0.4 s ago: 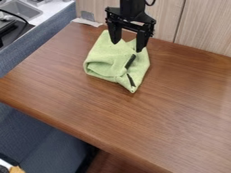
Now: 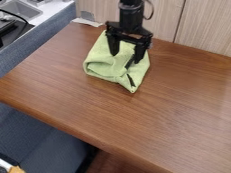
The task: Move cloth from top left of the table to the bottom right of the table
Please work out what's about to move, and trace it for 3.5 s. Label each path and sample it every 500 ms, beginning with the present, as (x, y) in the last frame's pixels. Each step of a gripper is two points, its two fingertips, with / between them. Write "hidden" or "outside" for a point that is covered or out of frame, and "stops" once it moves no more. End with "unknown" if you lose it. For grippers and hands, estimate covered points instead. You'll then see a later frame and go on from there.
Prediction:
light green cloth: (118, 61) (118, 61) (118, 61) (124, 68) (143, 86) (151, 100) (151, 101) (151, 103)
black robot gripper: (114, 56)/(136, 64) (108, 60)/(129, 67) (101, 64)/(122, 71) (104, 72)/(124, 80) (119, 86)/(139, 98) (124, 94)/(144, 108) (122, 85)/(143, 98) (121, 75)/(143, 88)

